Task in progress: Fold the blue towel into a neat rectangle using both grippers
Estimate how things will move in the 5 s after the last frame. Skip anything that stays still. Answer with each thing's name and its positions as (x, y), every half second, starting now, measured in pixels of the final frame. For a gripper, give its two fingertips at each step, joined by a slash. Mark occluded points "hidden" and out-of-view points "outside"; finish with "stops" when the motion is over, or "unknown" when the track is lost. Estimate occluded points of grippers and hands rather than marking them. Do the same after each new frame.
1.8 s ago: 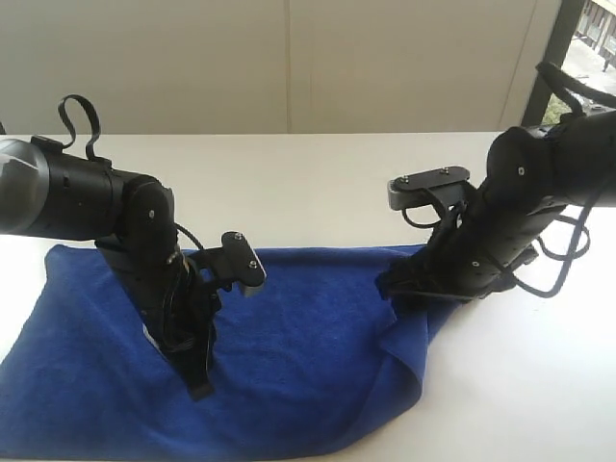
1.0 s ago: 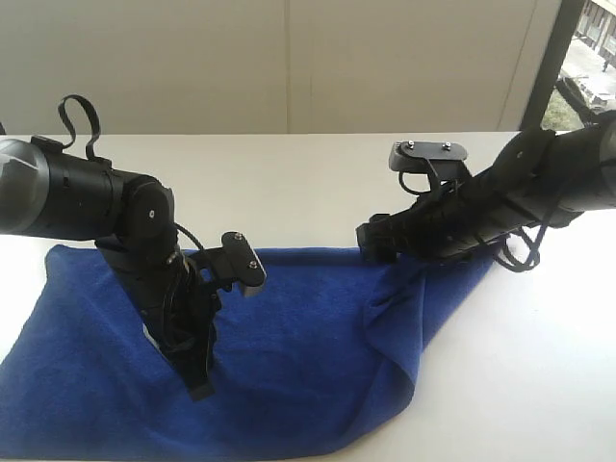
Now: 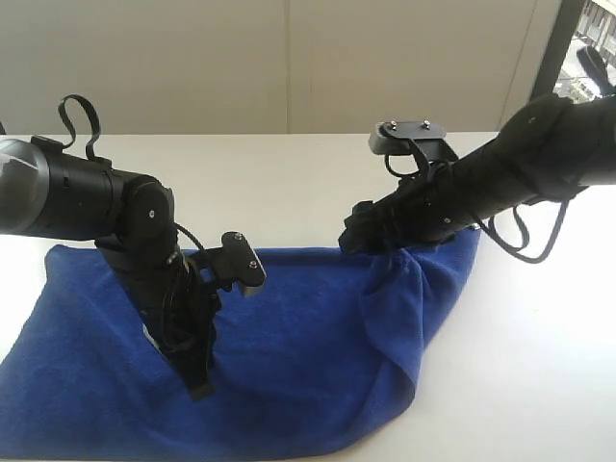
blue towel: (219, 348) (219, 349) (219, 349) (218, 349) (218, 349) (223, 349) (240, 347) (285, 345) (297, 349) (302, 351) (302, 351)
robot's left gripper: (222, 353)/(224, 355) (222, 353)/(224, 355) (222, 353)/(224, 355) (222, 353)/(224, 355) (222, 353)/(224, 355) (222, 353)/(224, 355) (222, 353)/(224, 355) (223, 353)/(224, 355) (222, 353)/(224, 355) (226, 247)/(228, 249) (67, 369)/(70, 371)
robot's right gripper: (341, 249)/(389, 242) (357, 253)/(402, 245) (372, 301)/(411, 299) (371, 285)/(406, 286) (382, 294)/(398, 295) (397, 275)/(398, 275) (539, 325)/(540, 325) outside (601, 378)/outside (547, 219)/(547, 219) (502, 245)/(503, 245)

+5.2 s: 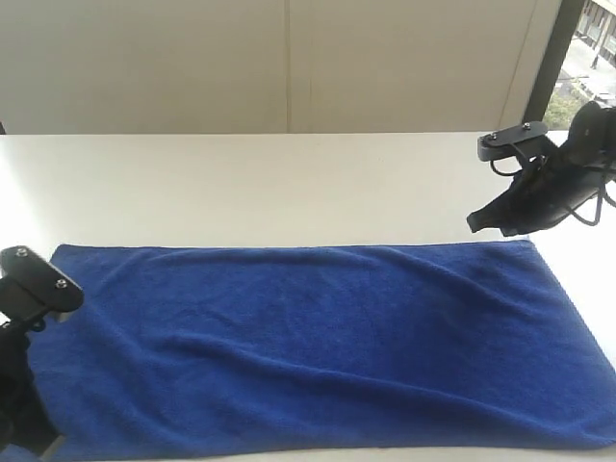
blue towel: (302, 351) (305, 350) (313, 345) (322, 335) (325, 331) (325, 331) (325, 331) (328, 333) stops
robot's left gripper: (53, 374)/(57, 376) (36, 391)/(40, 393) (54, 382)/(58, 383) (63, 375)/(67, 376) (86, 377)/(89, 379) (103, 358)/(107, 359) (116, 371)/(119, 373) (117, 369)/(120, 371) (117, 370)/(121, 371) (117, 371)/(121, 372) (119, 365)/(123, 367)
robot's right gripper: (500, 232)/(500, 232) (509, 240)/(509, 240) (539, 229)/(539, 229) (550, 181)/(550, 181) (581, 191)/(581, 191) outside outside outside outside (568, 273)/(601, 269) (586, 297)/outside

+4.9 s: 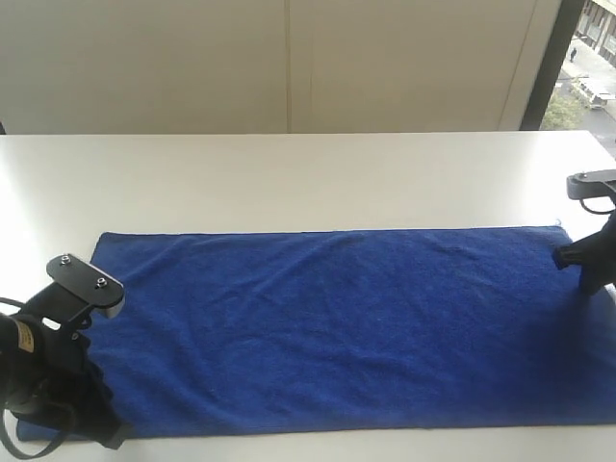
blue towel: (330, 333) (332, 334) (332, 334) (329, 334) (315, 335) (300, 336) (281, 336) (253, 336) (225, 337) (219, 337) (220, 337)
robot's left gripper: (119, 367)/(122, 369) (120, 363)/(124, 365) (121, 363)/(124, 364) (124, 350)/(127, 351) (94, 260)/(98, 261) outside outside outside stops
robot's right gripper: (579, 293)/(611, 290) (587, 298)/outside (584, 305)/(612, 303) (597, 307)/(599, 307) (603, 295)/(604, 295) (519, 270)/(520, 270) (357, 248)/(358, 248) (224, 248)/(225, 248) (143, 235)/(145, 235) (119, 221)/(163, 201) (297, 289)/(297, 288)

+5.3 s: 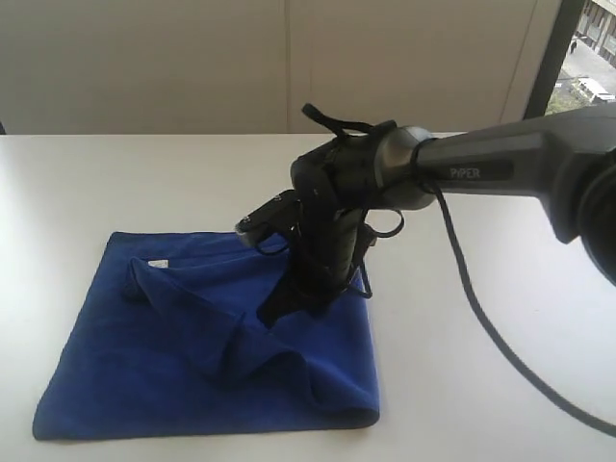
blue towel: (220, 337) (324, 337) (326, 337) (326, 337) (326, 337) (326, 337) (321, 339) (311, 343) (301, 347) stops
robot's left gripper: outside outside outside (23, 343)/(26, 346) (26, 336)/(29, 339) (26, 334)/(29, 338) (23, 341)/(26, 344) (21, 345)/(24, 348) (20, 342)/(24, 345) (33, 357)/(36, 360) (44, 371)/(47, 374)
robot's right gripper: (313, 311)/(313, 311) (418, 325)/(418, 324) (362, 286)/(389, 268) (326, 330)/(357, 313) (326, 320)/(329, 319) (241, 342)/(241, 342) (164, 363)/(165, 362) (132, 401)/(132, 401) (104, 426)/(151, 390) (146, 421)/(174, 367) (151, 452)/(163, 402)

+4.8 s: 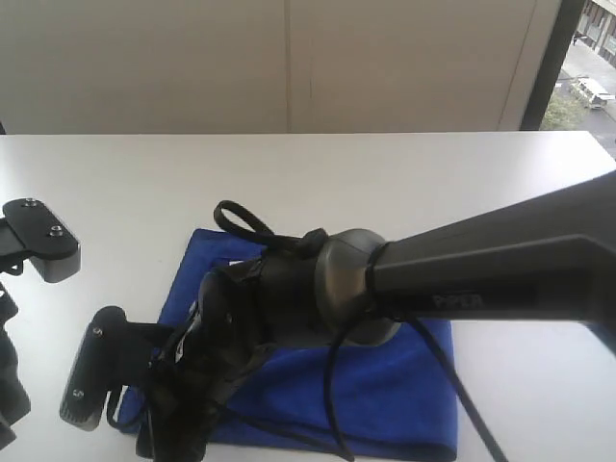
robot's left gripper: (43, 375)/(46, 378) (46, 367)/(49, 370) (51, 360)/(54, 363) (108, 252)/(111, 258) (177, 202)/(176, 242) (203, 181)/(214, 216) (149, 185)/(174, 193) (194, 242)/(214, 228) (204, 256)/(226, 238) (219, 252)/(238, 239) (229, 187)/(231, 186)
robot's right gripper: (147, 459)/(160, 400) (148, 437)/(158, 400) (148, 412)/(149, 411) (236, 328)/(237, 328) (267, 321)/(267, 320) (306, 245)/(306, 244) (313, 240)/(314, 239) (315, 239)/(316, 239) (317, 229)/(317, 228) (317, 214)/(317, 213) (298, 227)/(299, 227)

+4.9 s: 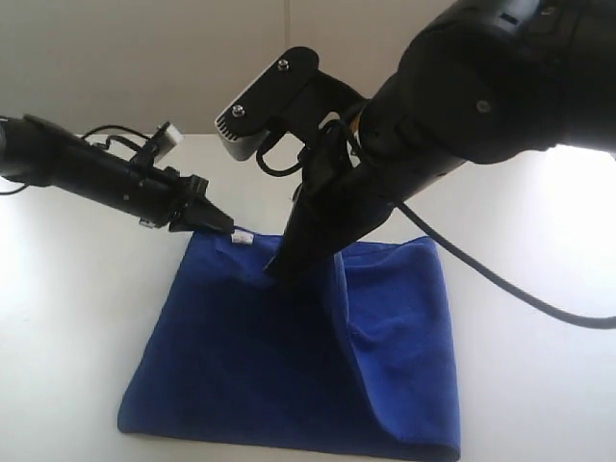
blue towel: (301, 346) (295, 340) (285, 335) (283, 336) (282, 338) (276, 339) (260, 342) (249, 346) (238, 349) (226, 346) (220, 345)
robot's left gripper: (228, 220)/(230, 219) (217, 169)/(219, 168) (200, 177)/(202, 177) (192, 185)/(194, 185) (189, 203)/(191, 203) (185, 201)/(187, 201) (173, 202)/(176, 202) (167, 211)/(169, 211) (157, 220)/(160, 221) (148, 217)/(150, 218) (131, 215)/(149, 224)
robot's right gripper: (308, 223)/(309, 222) (214, 238)/(214, 237) (159, 318)/(160, 317) (138, 367)/(138, 367) (133, 367)/(134, 366) (110, 386)/(111, 385) (114, 409)/(114, 408) (103, 440)/(103, 440) outside outside/(84, 451) outside/(72, 392)

